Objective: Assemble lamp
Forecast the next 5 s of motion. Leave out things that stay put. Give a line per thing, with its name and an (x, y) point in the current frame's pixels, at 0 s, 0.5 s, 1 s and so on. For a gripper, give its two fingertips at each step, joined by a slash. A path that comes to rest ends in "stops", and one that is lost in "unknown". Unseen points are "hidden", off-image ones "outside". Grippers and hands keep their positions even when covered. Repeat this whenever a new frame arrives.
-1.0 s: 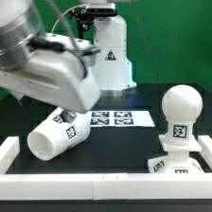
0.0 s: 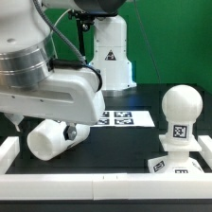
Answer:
white lamp shade: (60, 133) (60, 133) (60, 133) (61, 133) (61, 133) (61, 133) (61, 133) (62, 132) (65, 130) (69, 127) (75, 123)
gripper: (28, 130)/(66, 136) (35, 119)/(70, 125) (44, 100)/(78, 106) (38, 114)/(76, 114) (37, 115)/(75, 115) (34, 136)/(75, 136) (37, 142)/(74, 145) (42, 140)/(78, 143) (44, 141)/(79, 144) (54, 132)/(85, 137) (52, 135)/(83, 140)

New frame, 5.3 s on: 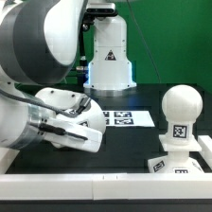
white lamp shade: (78, 121) (74, 119) (70, 110) (73, 96) (93, 84) (124, 66) (151, 75) (179, 84) (185, 100) (180, 117) (179, 120)
white lamp base: (178, 161) (178, 161) (178, 161) (178, 161) (178, 161) (178, 161) (181, 160) (183, 160) (179, 160) (176, 161) (176, 161)
white round lamp bulb: (182, 113) (182, 113) (182, 113) (182, 113) (182, 113) (183, 113) (185, 113) (188, 113) hidden hidden hidden
gripper: (57, 133)/(85, 140) (65, 135)/(76, 138) (71, 126)/(73, 126) (77, 94)/(79, 94) (95, 77)/(97, 76) (123, 49)/(126, 48) (170, 22)/(174, 21) (204, 49)/(208, 48) (197, 77)/(201, 76) (189, 79)/(208, 76) (160, 62)/(210, 53)

